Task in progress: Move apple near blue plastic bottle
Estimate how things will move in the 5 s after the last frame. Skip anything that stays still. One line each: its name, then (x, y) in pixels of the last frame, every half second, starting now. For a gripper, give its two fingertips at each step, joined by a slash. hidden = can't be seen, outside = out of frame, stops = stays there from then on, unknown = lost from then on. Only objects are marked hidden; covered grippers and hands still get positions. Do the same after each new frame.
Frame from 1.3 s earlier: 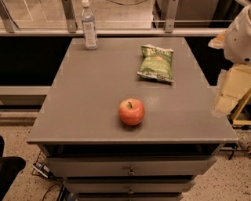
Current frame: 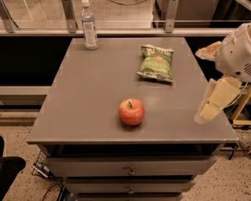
red apple: (132, 112) (132, 112) (132, 112) (132, 112) (132, 112) (132, 112) (132, 112) (131, 111) (130, 111) (128, 105) (121, 88)
robot gripper: (196, 54)/(198, 120) (187, 68)/(185, 129) (177, 76)/(173, 134) (166, 80)/(160, 137) (154, 83)/(149, 138) (144, 86)/(139, 136) (133, 93)/(130, 129) (126, 97)/(123, 123) (124, 99)/(122, 122) (122, 93)/(119, 116) (116, 76)/(113, 98)

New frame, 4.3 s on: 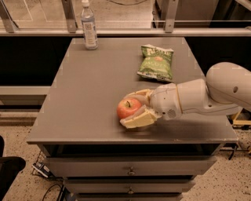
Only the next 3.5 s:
red apple: (130, 111) (123, 93) (118, 67) (108, 50) (101, 43) (99, 43) (102, 46) (104, 47)
robot gripper: (124, 99)/(121, 122) (118, 82)/(115, 104) (115, 58)/(111, 77) (104, 42)/(99, 55) (97, 36)/(92, 47) (96, 36)/(90, 47) (99, 39)/(94, 50) (100, 40)/(95, 51)

